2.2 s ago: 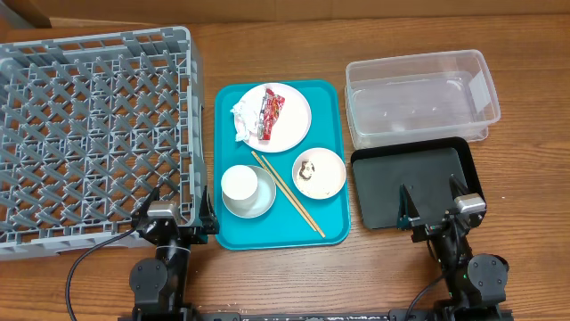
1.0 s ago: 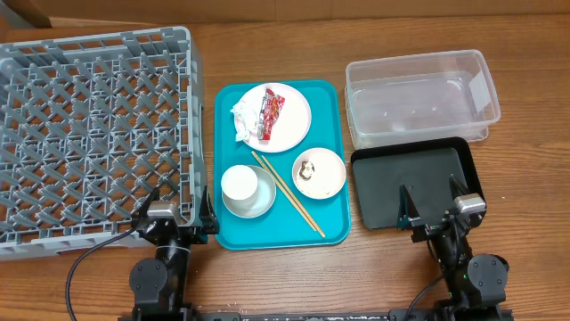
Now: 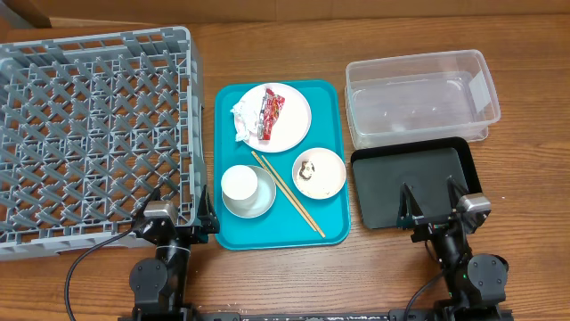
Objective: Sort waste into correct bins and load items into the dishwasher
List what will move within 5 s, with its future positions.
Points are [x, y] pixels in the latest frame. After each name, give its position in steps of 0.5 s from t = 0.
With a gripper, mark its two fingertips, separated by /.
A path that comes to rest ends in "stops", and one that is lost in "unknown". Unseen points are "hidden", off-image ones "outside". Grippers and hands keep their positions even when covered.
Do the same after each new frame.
red foil wrapper: [270, 113] [270, 113] [270, 113] [270, 113] [270, 113] [270, 113] [270, 113] hidden hidden hidden [371, 111]
robot's left gripper: [159, 190]/[204, 187] [155, 202]/[202, 198] [153, 208]/[201, 201] [151, 215]/[198, 203] [134, 225]/[178, 204] stops
robot's right gripper: [403, 185]/[447, 179] [411, 182]/[454, 180] [400, 158]/[444, 162] [378, 140]/[419, 143] [296, 100]/[337, 89] [255, 123]/[288, 111] [265, 133]/[280, 130] [289, 122]/[290, 122] [385, 92]/[385, 92] [328, 64]/[351, 67] [253, 115]/[279, 107]

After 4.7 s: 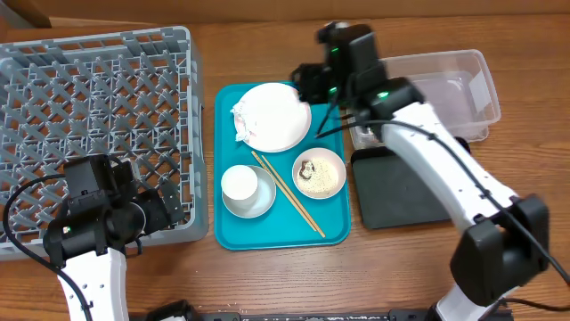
crumpled white napkin: [244, 119] [244, 119] [244, 115] hidden hidden hidden hidden [387, 124] stops
robot's right gripper: [286, 82]/[310, 79] [241, 127]/[267, 117] [252, 135]/[256, 133] [285, 101]/[285, 101] [386, 103]/[388, 103] [399, 95]/[427, 104] [362, 137]/[388, 136] [297, 187]/[313, 178] [297, 195]/[308, 190] [300, 197]/[305, 194] [301, 195]/[302, 194]

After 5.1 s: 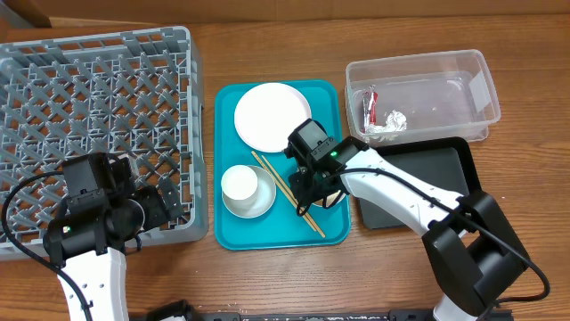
pale pink bowl: [322, 181] [329, 177] [369, 162] [384, 166] [408, 162] [435, 158] [438, 159] [412, 162] [406, 165] [409, 178] [403, 168]
white rice: [323, 184] [330, 179] [370, 166] [397, 183] [412, 191] stops
robot's right gripper: [302, 194]/[302, 193] [306, 180]/[306, 180] [353, 155]/[353, 155] [386, 157]/[386, 157] [418, 151]/[418, 152] [454, 146]/[454, 146] [458, 147]/[458, 147] [424, 149]/[424, 149] [418, 152]/[418, 152] [418, 165]/[418, 165] [392, 171]/[392, 171]

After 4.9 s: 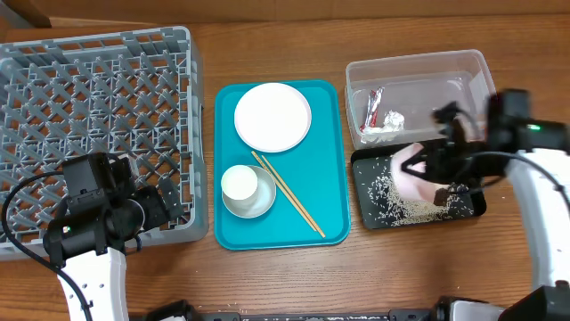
pale pink bowl: [416, 173] [355, 152] [317, 151] [311, 161] stops
white cup: [240, 185] [240, 185] [240, 185] [240, 185] [240, 185] [240, 185] [240, 177] [240, 177] [246, 185] [284, 132] [297, 128]
robot's left gripper: [132, 217]/[176, 197] [132, 217]/[176, 197] [132, 217]/[176, 197] [132, 217]/[176, 197] [132, 217]/[176, 197] [132, 217]/[176, 197] [133, 218]/[176, 198] [133, 218]/[176, 198] [133, 218]/[176, 198] [150, 194]/[191, 180] [249, 134]/[281, 151]
robot's right gripper: [403, 168]/[403, 168] [329, 148]/[329, 148] [301, 165]/[301, 165] [293, 178]/[303, 171] [262, 168]/[277, 159] [247, 196]/[261, 187] [256, 191]/[263, 187] [251, 176]/[266, 169] [259, 180]/[262, 179] [318, 117]/[319, 117] [313, 130]/[313, 130]

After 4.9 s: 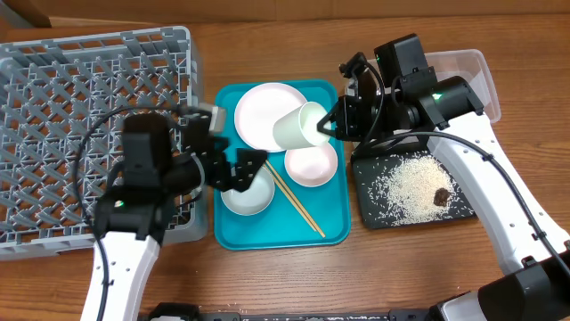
white cup: [300, 127] [284, 132] [281, 134] [283, 133] [280, 128] [275, 121] [270, 121] [259, 125] [215, 129] [153, 159] [126, 175]
robot's left gripper: [232, 141]/[267, 153] [275, 130]/[296, 158] [282, 135]/[296, 161] [285, 135]/[295, 158] [279, 132]/[292, 150] [274, 130]/[289, 146] [259, 131]/[277, 142] [251, 140]/[271, 149] [204, 149]/[227, 151] [143, 188]/[168, 178] [114, 209]/[140, 194]
robot's right gripper: [319, 129]/[319, 129] [299, 136]/[299, 136] [298, 139]/[298, 139] [298, 139]/[298, 139] [306, 147]/[320, 148] [321, 143]/[341, 142] [354, 134]/[377, 137] [356, 135]/[378, 137] stops

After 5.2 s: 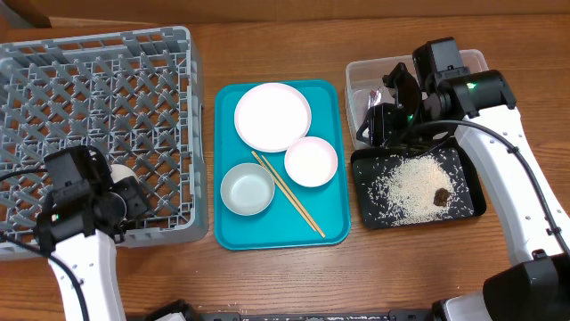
light grey bowl: [248, 189] [248, 189] [248, 189] [248, 189] [248, 189] [248, 189] [243, 181] [219, 138] [196, 96] [165, 90] [134, 83]
robot's left gripper: [113, 211]/[139, 196] [105, 212]/[129, 195] [109, 208]/[131, 192] [107, 209]/[144, 182] [137, 172]/[179, 155] [235, 171]/[276, 180] [268, 197]/[283, 202] [272, 192]/[272, 192] [215, 109]/[215, 109] [154, 85]/[154, 85] [130, 84]/[130, 84]
robot's right gripper: [359, 138]/[382, 140] [359, 138]/[382, 140] [359, 139]/[382, 141] [359, 139]/[382, 141] [373, 143]/[394, 145] [422, 138]/[449, 149] [422, 139]/[449, 151] [423, 141]/[449, 152] stops

